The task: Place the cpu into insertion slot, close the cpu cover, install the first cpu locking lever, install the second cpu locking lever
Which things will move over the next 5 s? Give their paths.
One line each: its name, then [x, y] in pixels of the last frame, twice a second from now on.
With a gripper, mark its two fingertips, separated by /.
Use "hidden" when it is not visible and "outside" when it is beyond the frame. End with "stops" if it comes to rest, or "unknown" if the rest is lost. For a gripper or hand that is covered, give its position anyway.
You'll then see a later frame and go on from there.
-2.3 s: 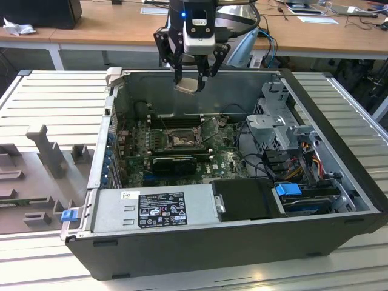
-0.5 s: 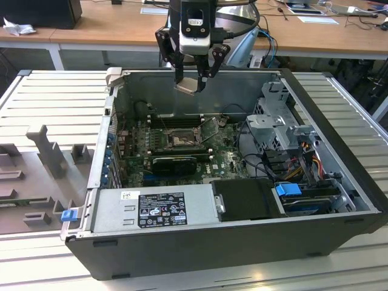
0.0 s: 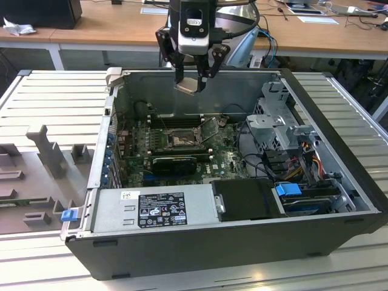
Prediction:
silver CPU chip: [188, 85] [188, 85] [188, 86] [189, 86] [189, 86] [189, 87] [189, 87] [190, 89] [190, 90] [190, 92] [191, 95]
gripper: [199, 90]/[181, 83] [199, 91]/[181, 83] [199, 91]/[181, 83] [199, 91]/[182, 83] [199, 91]/[182, 83] [199, 91]/[182, 83] [200, 93]/[184, 83] [199, 94]/[185, 84] [199, 96]/[185, 86] [199, 99]/[186, 89] [198, 102]/[187, 91]

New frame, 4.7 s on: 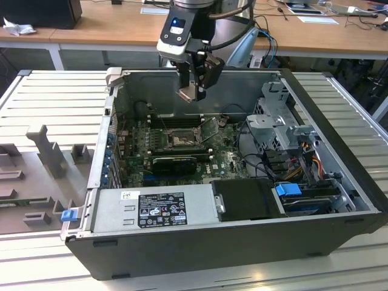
silver CPU chip: [190, 93] [191, 97] [191, 101] [192, 105] [192, 108] [192, 111] [192, 113] [191, 116] [190, 120] [188, 124] [187, 128]
gripper: [199, 100]/[186, 90] [198, 104]/[188, 92] [196, 109]/[189, 97] [195, 113]/[191, 100] [194, 116]/[192, 103] [193, 119]/[192, 106] [193, 121]/[190, 109] [192, 123]/[190, 111] [189, 129]/[187, 116] [188, 133]/[186, 120] [188, 137]/[186, 124]

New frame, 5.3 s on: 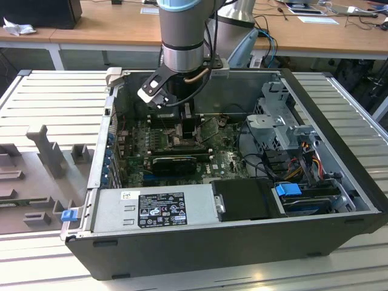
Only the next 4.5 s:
gripper: [188, 138]/[186, 126] [186, 139]/[184, 126] [185, 141]/[184, 129] [184, 143]/[183, 131] [184, 144]/[183, 132] [184, 145]/[183, 133] [184, 145]/[183, 133] [184, 145]/[183, 131] [184, 141]/[183, 131] [184, 137]/[184, 134]

